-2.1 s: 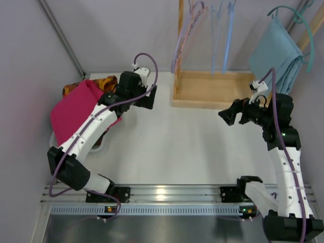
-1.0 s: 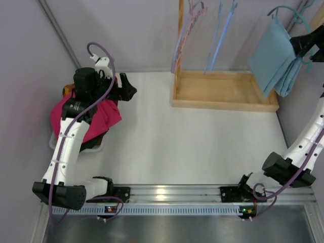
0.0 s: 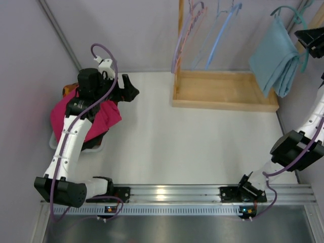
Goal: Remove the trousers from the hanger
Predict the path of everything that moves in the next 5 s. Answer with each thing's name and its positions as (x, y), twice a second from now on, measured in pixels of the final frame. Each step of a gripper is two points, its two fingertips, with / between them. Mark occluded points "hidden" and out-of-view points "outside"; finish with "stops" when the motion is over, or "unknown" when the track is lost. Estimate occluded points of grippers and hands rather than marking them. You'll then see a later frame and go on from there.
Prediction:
light blue trousers: (274, 60) (272, 62) (267, 58) (257, 61) (241, 85) (235, 105) (232, 114) (236, 111) (232, 112) (231, 109) (227, 106)
teal hanger: (295, 33) (289, 34) (284, 35) (274, 39) (256, 64) (246, 85) (244, 95) (246, 93) (244, 94) (245, 93) (244, 96)
robot's left gripper: (121, 89)/(138, 92) (122, 90)/(138, 92) (120, 89)/(137, 91) (116, 88)/(134, 91) (145, 94)/(158, 110) (204, 116)/(214, 136) (227, 103)/(240, 122) (227, 99)/(238, 114) (227, 103)/(236, 117) (229, 107)/(230, 108) (223, 98)/(225, 100)
robot's right gripper: (297, 32)/(300, 38) (285, 32)/(285, 32) (282, 28)/(282, 28) (274, 36)/(274, 36) (255, 74)/(255, 74) (244, 92)/(244, 92) (240, 99)/(240, 99) (242, 96)/(242, 96) (242, 97)/(242, 97) (242, 96)/(242, 96) (239, 102)/(239, 102)

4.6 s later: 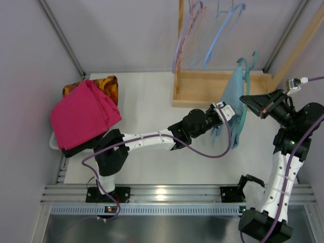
light blue trousers: (230, 109) (226, 105) (217, 105) (194, 106) (162, 105) (122, 107) (84, 114) (83, 111) (87, 106) (86, 104) (85, 102)
teal hanger: (245, 93) (244, 97) (246, 104) (252, 106) (255, 102) (258, 96) (256, 91) (251, 84) (248, 80) (250, 72) (255, 52)
robot's left gripper: (229, 106)/(230, 108) (222, 92)/(223, 94) (217, 82)/(219, 84) (194, 72)/(197, 74) (161, 81)/(163, 83) (101, 74)/(104, 74) (48, 96)/(51, 94) (59, 85)/(62, 84) (70, 82)/(85, 80) (62, 57)/(84, 56) (128, 69)/(147, 77)
robot's right gripper: (242, 97)/(242, 97) (239, 103)/(239, 103) (247, 111)/(247, 111) (247, 115)/(247, 116) (252, 108)/(252, 108) (255, 102)/(255, 102) (254, 97)/(254, 97) (244, 91)/(244, 91) (244, 88)/(244, 88) (244, 87)/(244, 87) (249, 62)/(249, 62)

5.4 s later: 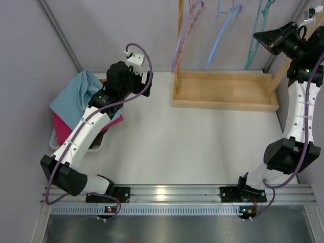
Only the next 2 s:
robot's left gripper: (132, 76)/(151, 84) (131, 80)/(149, 88) (131, 87)/(149, 95) (131, 92)/(148, 99) (132, 96)/(149, 102)
robot's right gripper: (255, 35)/(255, 35) (252, 31)/(252, 31) (246, 35)/(249, 42) (251, 53)/(260, 61) (228, 108)/(241, 107)

